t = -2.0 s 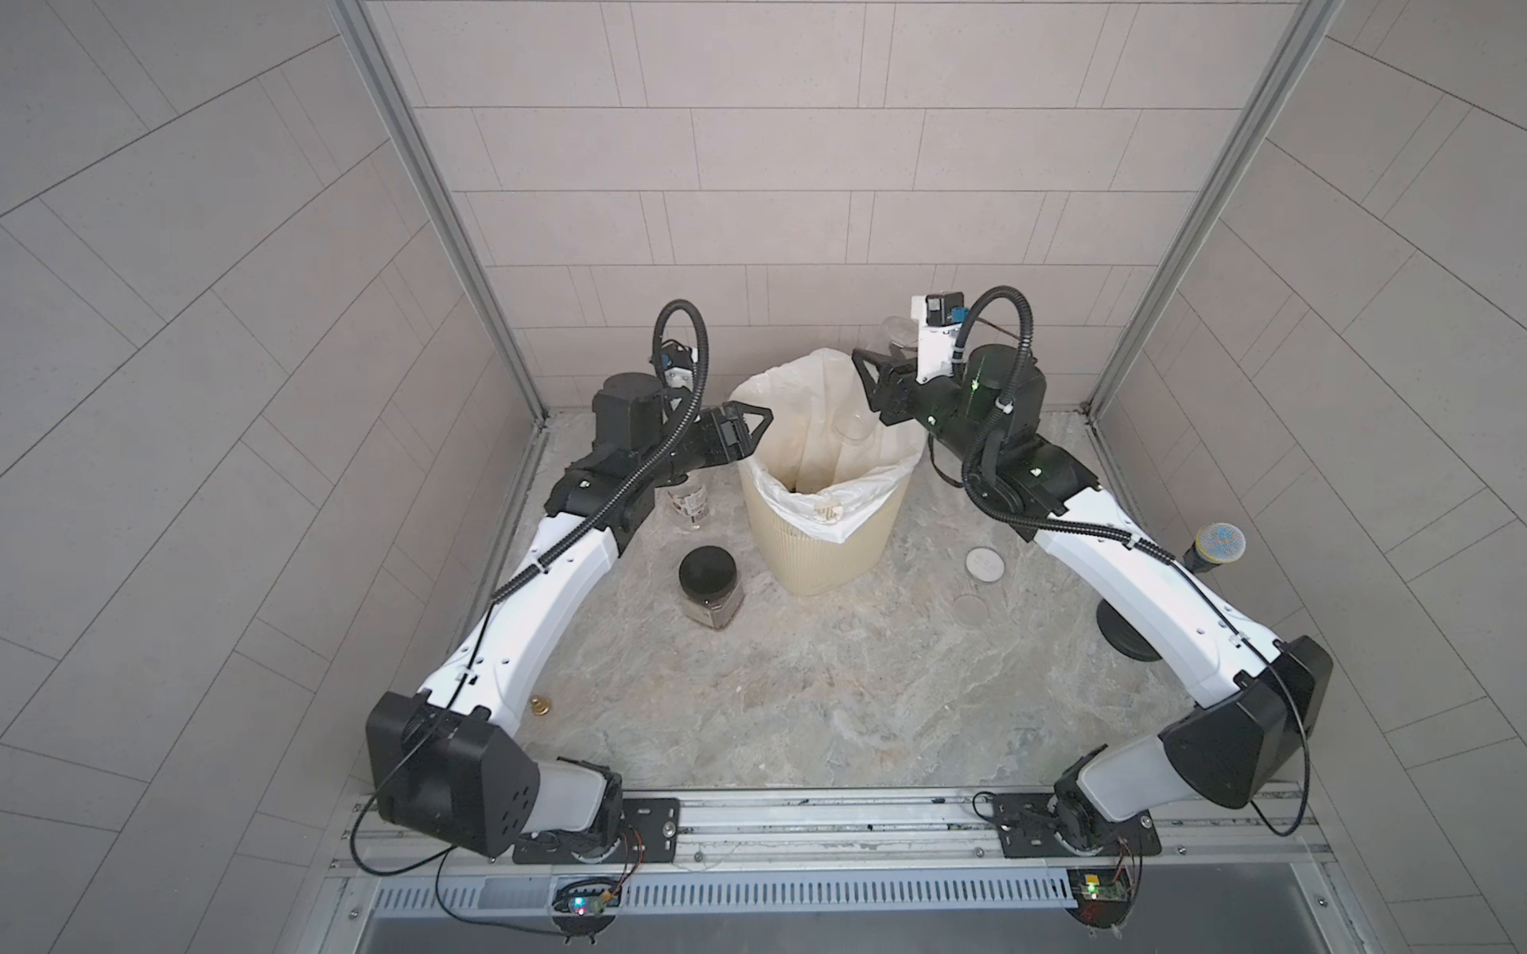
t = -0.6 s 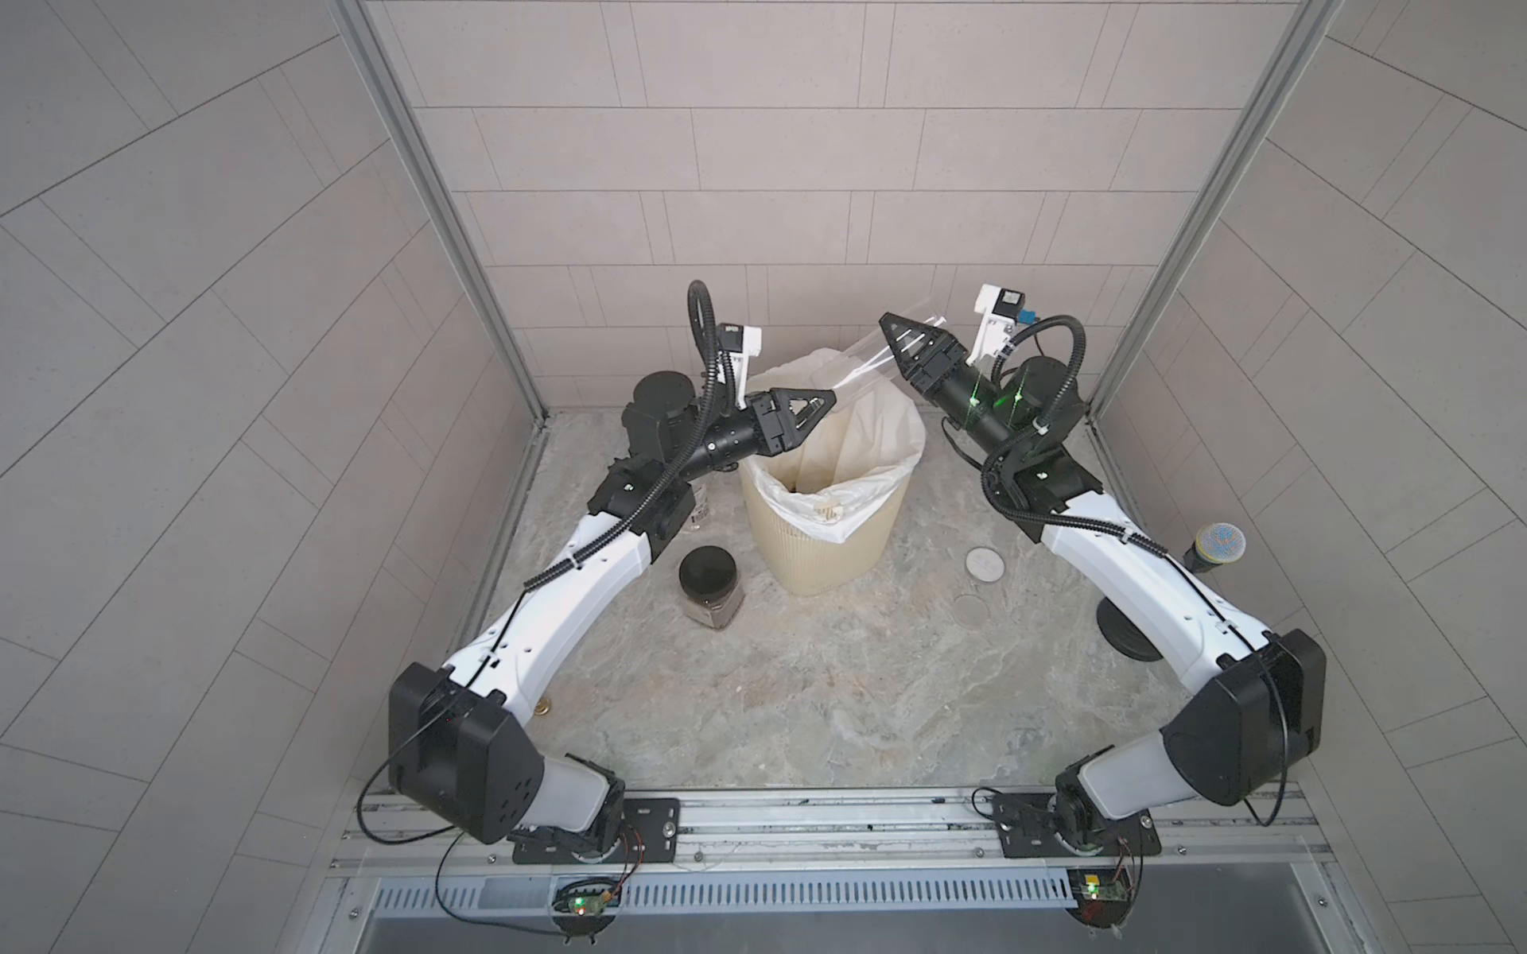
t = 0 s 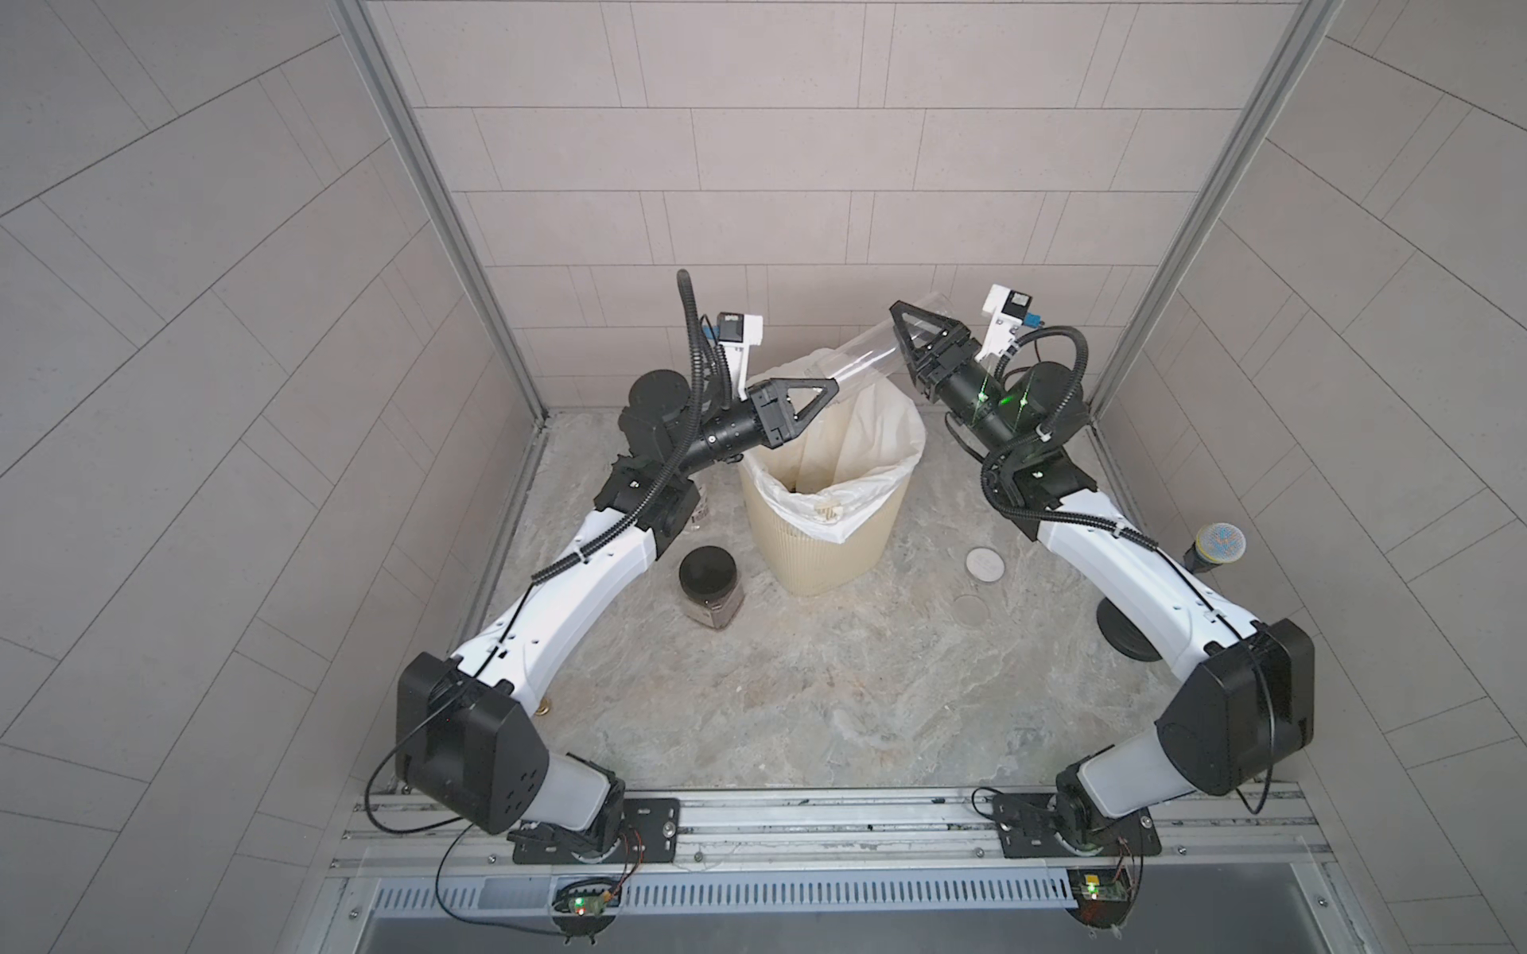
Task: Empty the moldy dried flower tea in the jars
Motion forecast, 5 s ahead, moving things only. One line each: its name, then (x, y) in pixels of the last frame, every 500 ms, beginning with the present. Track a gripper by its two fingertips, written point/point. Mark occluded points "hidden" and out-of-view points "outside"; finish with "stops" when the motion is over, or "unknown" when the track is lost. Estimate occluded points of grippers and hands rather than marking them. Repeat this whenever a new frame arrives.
empty clear plastic jar: (883, 346) (873, 358) (857, 368) (858, 383) (861, 396) (861, 405) (861, 406) (878, 386) (958, 325) (1004, 373) (975, 444)
left gripper: (840, 384)/(825, 379) (833, 382)/(821, 377) (829, 380)/(817, 373) (832, 389)/(822, 382) (838, 401)/(829, 394) (843, 406)/(834, 399) (837, 397)/(828, 390) (815, 376)/(805, 371) (775, 389)/(766, 382) (741, 410)/(736, 402) (732, 417)/(725, 410)
right gripper: (892, 303)/(907, 320) (923, 315)/(933, 348) (937, 361)/(981, 348) (887, 442)/(923, 386) (854, 451)/(880, 388) (840, 440)/(861, 378) (838, 439)/(857, 379) (856, 415)/(880, 367) (930, 328)/(979, 327) (969, 370)/(1024, 372) (941, 439)/(995, 441)

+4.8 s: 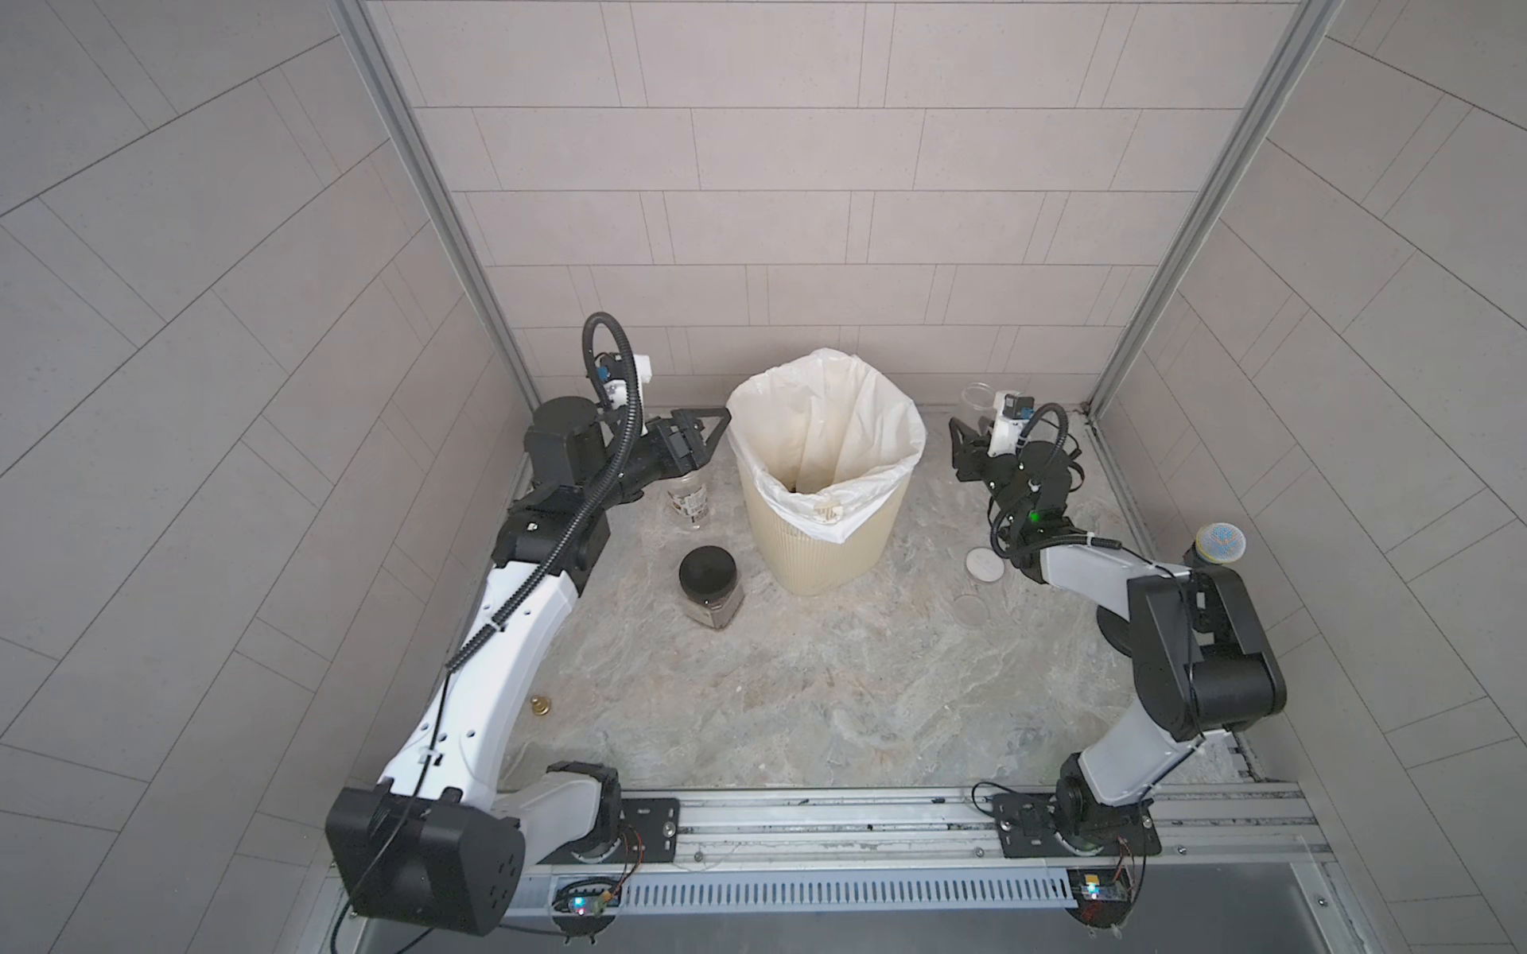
empty clear plastic jar: (983, 425) (963, 474) (959, 524) (957, 544) (957, 546) (957, 546) (957, 546) (957, 546) (957, 546) hidden hidden
left gripper: (733, 415)/(725, 408) (730, 419)/(725, 414) (732, 423)/(727, 419) (734, 425)/(728, 420) (735, 425)/(728, 420) (735, 426)/(729, 421) (735, 427)/(730, 422) (731, 444)/(724, 438) (719, 492)/(713, 480) (713, 557)/(708, 537) (726, 569)/(721, 548)
right gripper: (950, 420)/(1002, 422) (928, 467)/(984, 470) (929, 509)/(982, 517) (927, 525)/(979, 533) (929, 520)/(985, 529) (933, 516)/(990, 526) (931, 517)/(993, 525) (939, 480)/(1001, 487) (931, 478)/(990, 475) (893, 536)/(945, 512) (865, 573)/(911, 541)

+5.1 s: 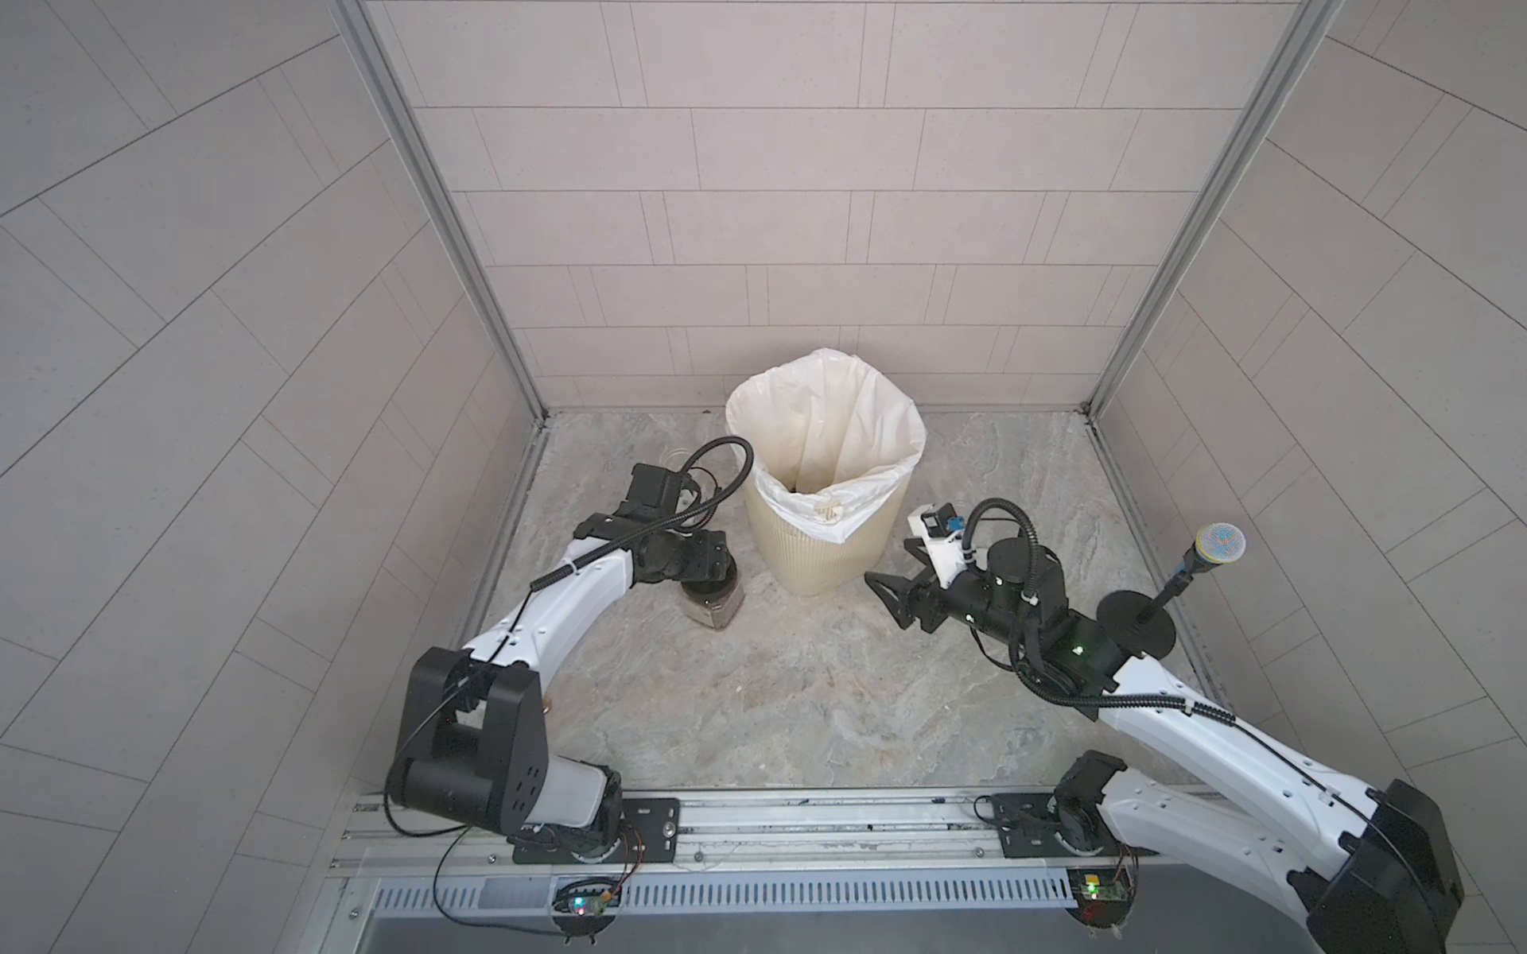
clear jar of dark flower tea: (711, 594) (728, 603) (783, 634) (799, 642) (799, 642) (798, 642) (797, 642) (797, 642) (828, 610) (835, 614) (839, 626)
black jar lid: (706, 572) (725, 582) (783, 613) (799, 622) (799, 622) (798, 622) (797, 620) (803, 618) (852, 584) stops
left gripper: (728, 568)/(723, 546) (730, 577)/(725, 556) (783, 615)/(778, 594) (763, 599)/(754, 587) (736, 599)/(728, 588) (726, 599)/(719, 589) (728, 599)/(721, 589) (735, 595)/(728, 585) (773, 569)/(768, 561) (813, 604)/(792, 570) (825, 635)/(807, 591)
right gripper: (864, 575)/(909, 541) (864, 577)/(909, 544) (859, 589)/(904, 556) (825, 642)/(861, 594) (807, 648)/(836, 597) (793, 651)/(821, 599) (783, 651)/(814, 599) (785, 649)/(821, 597) (829, 613)/(867, 567) (841, 612)/(875, 565) (844, 617)/(874, 569)

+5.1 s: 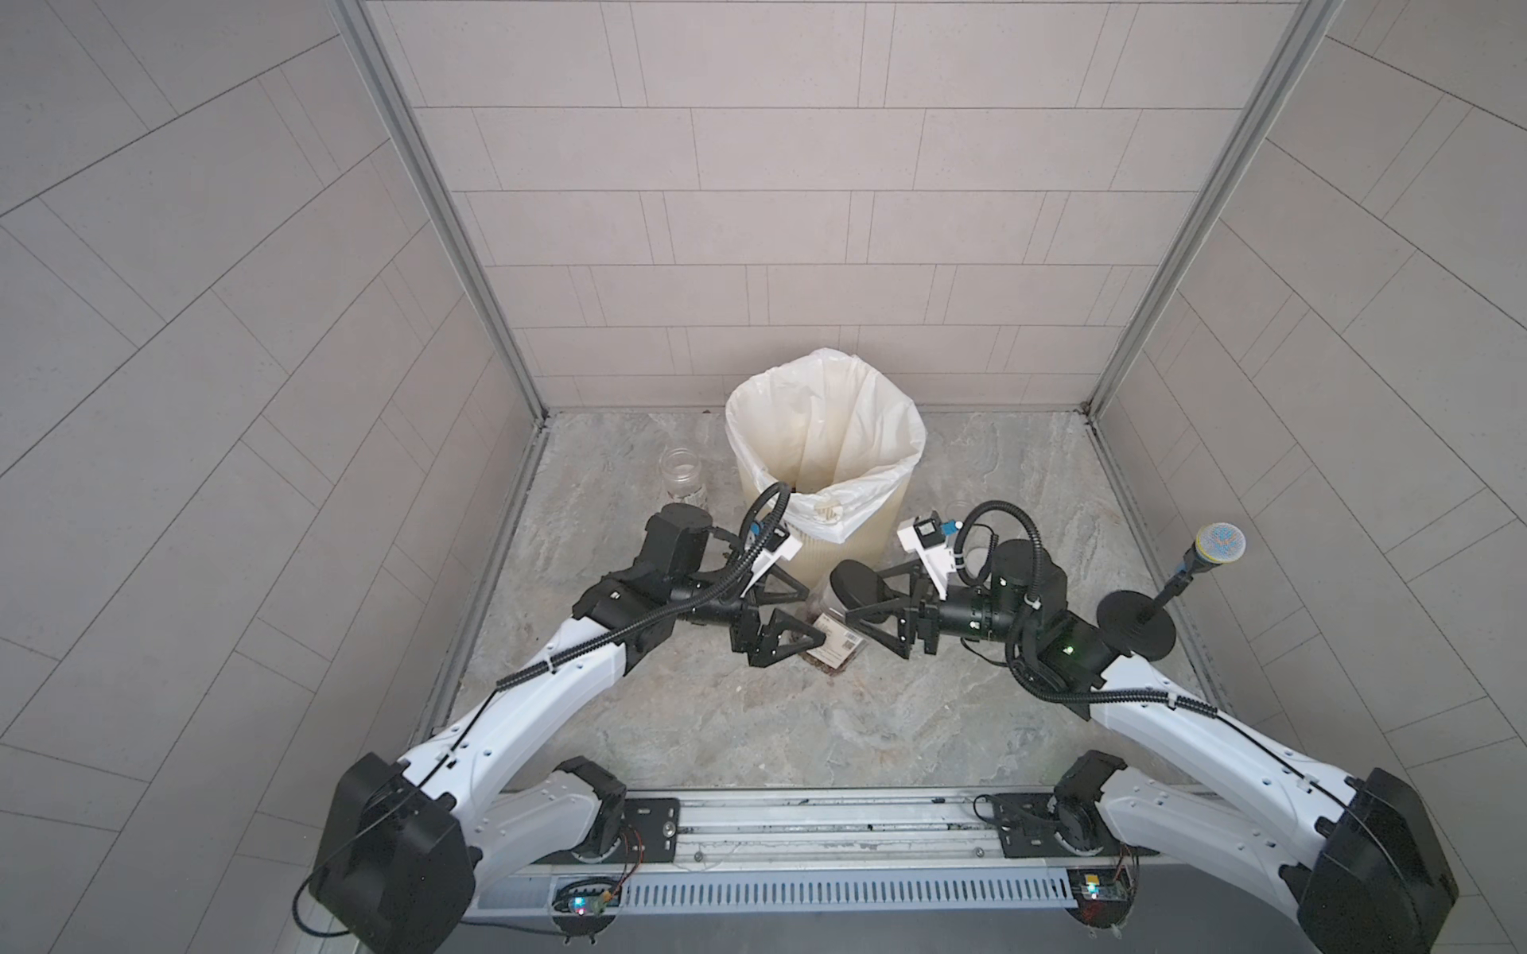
clear jar of dark flower tea: (840, 627) (833, 624) (826, 615) (819, 605) (812, 599) (807, 599) (808, 602) (828, 615) (813, 598) (809, 602) (809, 613)
black jar lid: (859, 587) (852, 584) (846, 575) (840, 567) (837, 561) (839, 560) (842, 564) (845, 574) (847, 565) (850, 572) (854, 585)
left gripper: (825, 639)/(809, 594) (833, 639)/(810, 595) (835, 630)/(808, 592) (837, 622)/(805, 588) (837, 618)/(799, 585) (837, 618)/(789, 582) (839, 623)/(789, 586) (845, 640)/(809, 593) (830, 628)/(796, 567) stops
right gripper: (845, 618)/(873, 570) (840, 613)/(870, 566) (841, 598)/(866, 553) (842, 584)/(863, 540) (832, 572)/(854, 536) (824, 568)/(850, 539) (827, 579)/(851, 543) (840, 602)/(851, 543) (842, 592)/(861, 540) (844, 597)/(861, 548) (846, 608)/(857, 561)

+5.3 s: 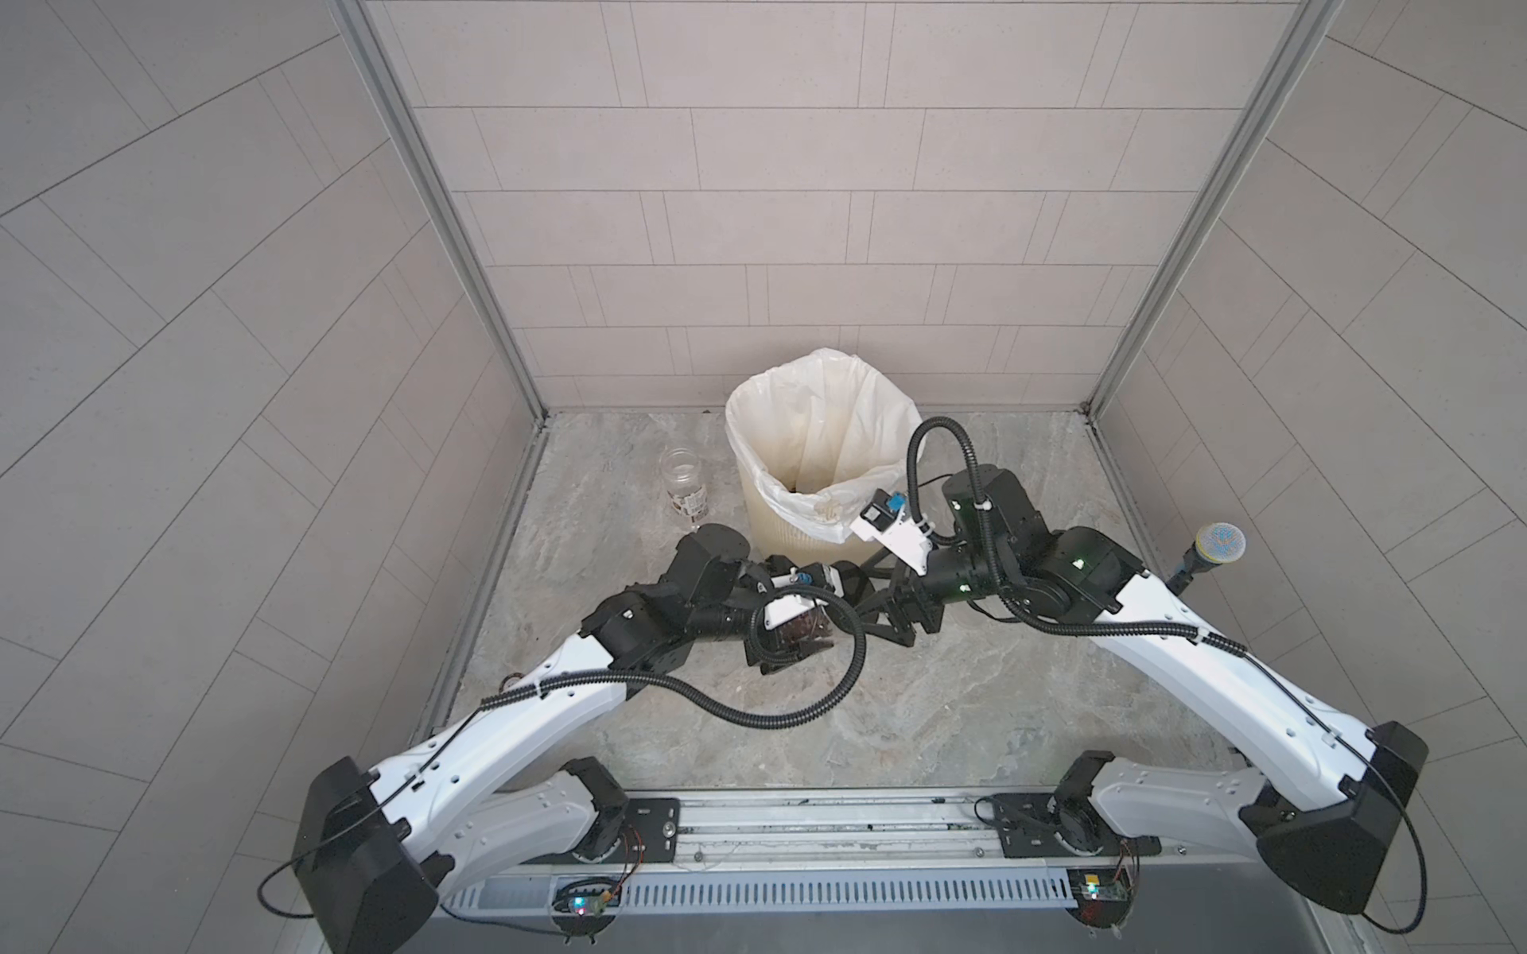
right gripper: (847, 615)/(854, 570) (864, 658)/(866, 582) (855, 627)/(860, 570) (850, 622)/(856, 570) (857, 657)/(859, 581) (861, 665)/(864, 578) (852, 628)/(860, 564) (845, 605)/(853, 554) (845, 630)/(853, 562) (851, 661)/(856, 572) (850, 645)/(861, 572)

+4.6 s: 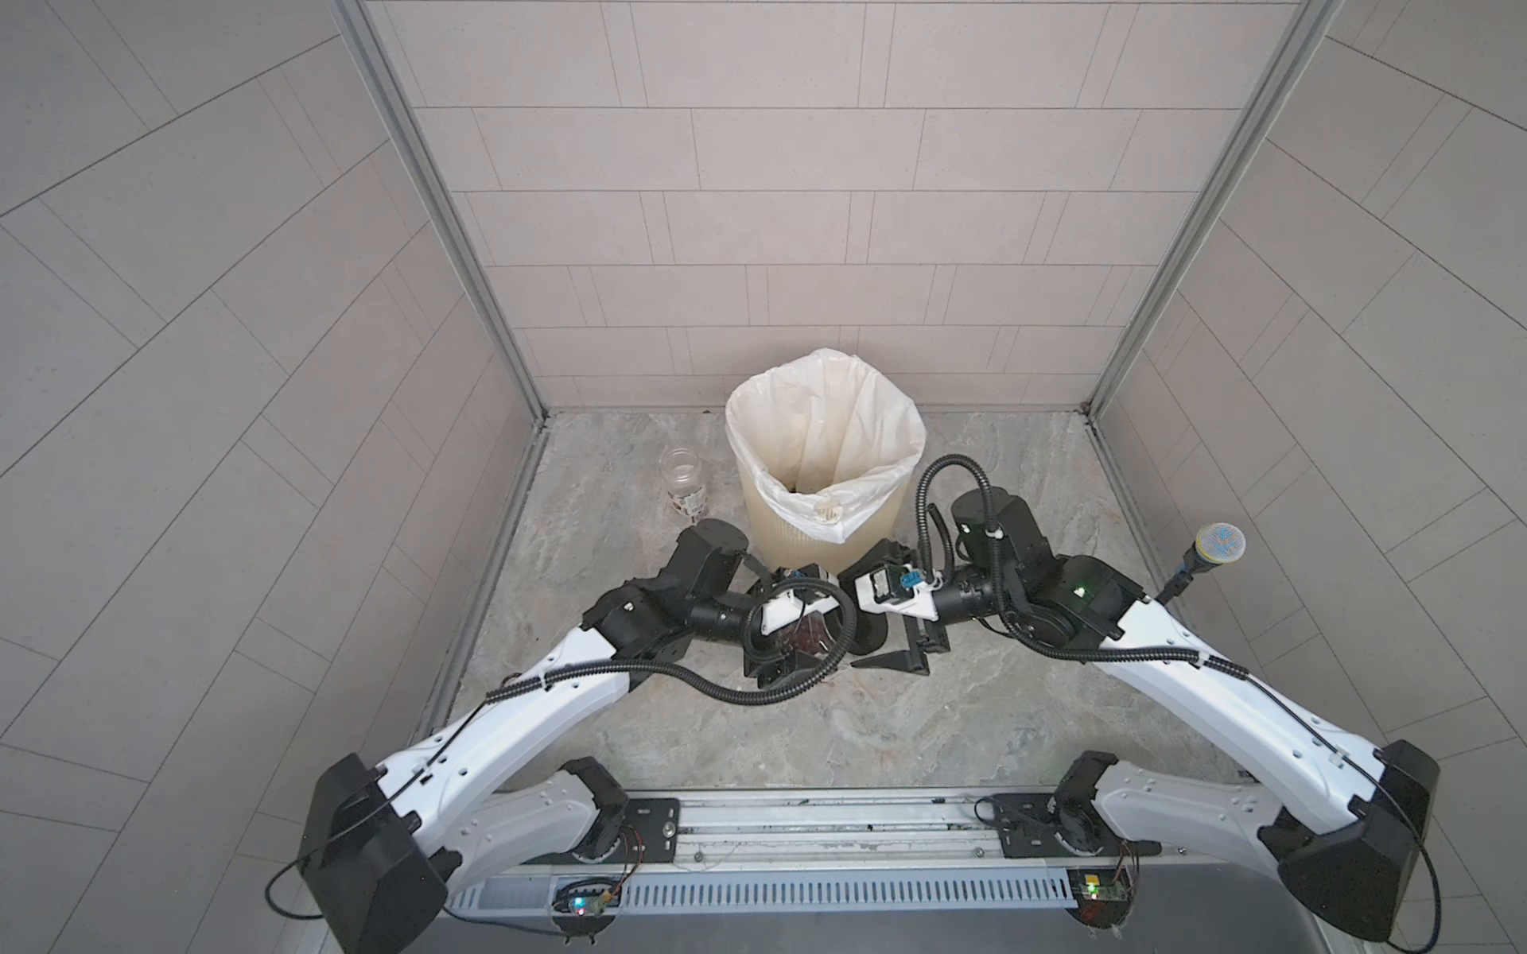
clear jar of dark flower tea: (811, 630) (811, 624) (809, 617) (809, 622) (807, 630) (804, 624) (801, 612) (797, 600) (803, 594) (807, 586) (808, 581)
black jar lid: (864, 620) (861, 604) (858, 595) (856, 601) (858, 617) (862, 608) (867, 587) (873, 566) (944, 461) (1023, 449) (1022, 486)
left gripper: (828, 668)/(802, 584) (830, 657)/(797, 579) (832, 649)/(793, 576) (830, 654)/(794, 580) (826, 668)/(798, 585) (826, 666)/(797, 579) (827, 656)/(794, 568) (828, 645)/(790, 557) (828, 636)/(788, 552) (828, 622)/(785, 543) (830, 617)/(785, 538)
right gripper: (852, 663)/(856, 572) (849, 639)/(861, 572) (844, 618)/(856, 567) (844, 628)/(853, 570) (849, 654)/(852, 576) (855, 647)/(858, 566) (859, 623)/(867, 549) (863, 599)/(877, 532) (920, 476)/(963, 443) (997, 453)/(1047, 439) (992, 483)/(1049, 480)

